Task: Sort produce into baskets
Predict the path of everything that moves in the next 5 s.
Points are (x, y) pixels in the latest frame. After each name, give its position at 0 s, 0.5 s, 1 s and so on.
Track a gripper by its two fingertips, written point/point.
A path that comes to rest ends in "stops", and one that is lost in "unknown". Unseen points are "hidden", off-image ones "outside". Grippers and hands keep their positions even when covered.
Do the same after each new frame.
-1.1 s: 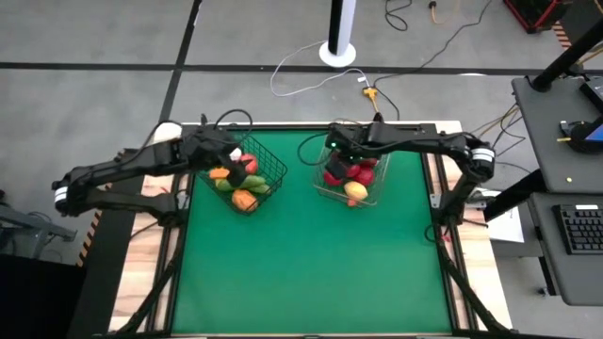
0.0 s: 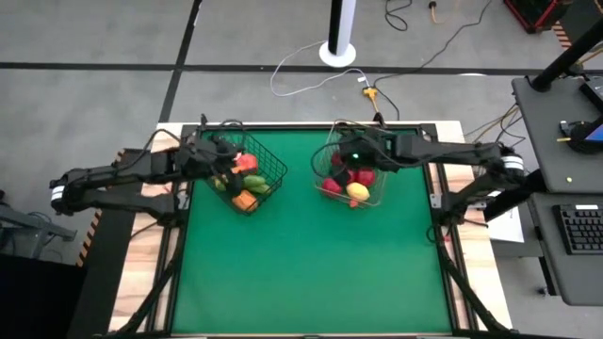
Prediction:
left gripper: (234, 195)/(237, 193) (240, 206)/(244, 203) (244, 201)/(245, 198) (242, 195)/(242, 194) (233, 197)/(232, 195) (235, 202)/(234, 200) stops
right gripper: (340, 184)/(344, 186) (348, 197)/(352, 199) (352, 190)/(354, 192) (362, 186)/(362, 188) (380, 194)/(380, 195) (384, 202)/(384, 204) (381, 195)/(381, 197) stops

